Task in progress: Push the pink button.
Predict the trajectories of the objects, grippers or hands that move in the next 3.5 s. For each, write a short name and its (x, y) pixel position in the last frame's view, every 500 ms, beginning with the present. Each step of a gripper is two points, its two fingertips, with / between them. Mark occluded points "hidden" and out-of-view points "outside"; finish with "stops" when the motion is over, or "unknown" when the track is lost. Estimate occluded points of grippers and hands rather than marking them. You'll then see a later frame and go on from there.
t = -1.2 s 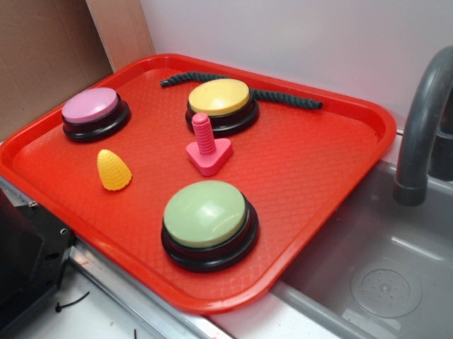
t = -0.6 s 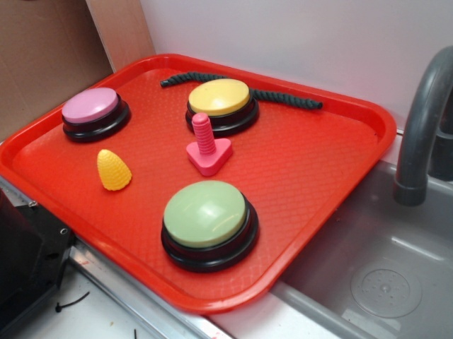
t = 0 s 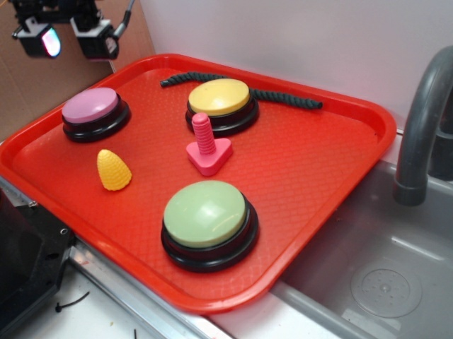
robot's right gripper: (54, 58)/(101, 58) (65, 97)/(109, 97) (81, 99)/(122, 100) (63, 97)/(105, 102) (45, 72)/(90, 75) (36, 56)/(83, 60) (30, 43)/(77, 46) (30, 34)/(78, 38)

